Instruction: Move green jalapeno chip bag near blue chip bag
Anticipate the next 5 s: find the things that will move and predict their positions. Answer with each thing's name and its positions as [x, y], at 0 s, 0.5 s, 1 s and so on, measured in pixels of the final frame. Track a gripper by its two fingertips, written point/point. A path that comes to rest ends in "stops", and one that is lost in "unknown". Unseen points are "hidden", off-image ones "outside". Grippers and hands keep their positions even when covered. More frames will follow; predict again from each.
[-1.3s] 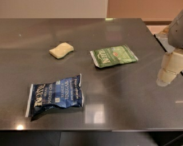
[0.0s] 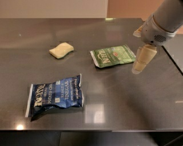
green jalapeno chip bag: [114, 56] [114, 56] [114, 56] [114, 56] [114, 57] [115, 57] [115, 56] [115, 56] [117, 56] [117, 62] [114, 70]
robot gripper: [135, 72]/[134, 34] [125, 66]/[124, 32] [117, 64]/[116, 35] [116, 68]/[113, 41] [115, 67]/[112, 46] [115, 65]/[112, 50] [114, 61]/[113, 54] [115, 59]/[113, 54] [117, 60]/[115, 54] [118, 66]/[116, 60] [116, 74]/[113, 68]

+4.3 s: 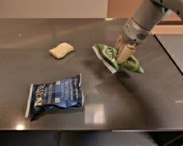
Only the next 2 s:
green jalapeno chip bag: [118, 59] [115, 67] [110, 74] [103, 81] [96, 93]
robot gripper: [119, 63]/[116, 57] [117, 71]/[114, 65] [112, 77]/[109, 71] [110, 84]/[103, 69] [116, 94]/[98, 55]

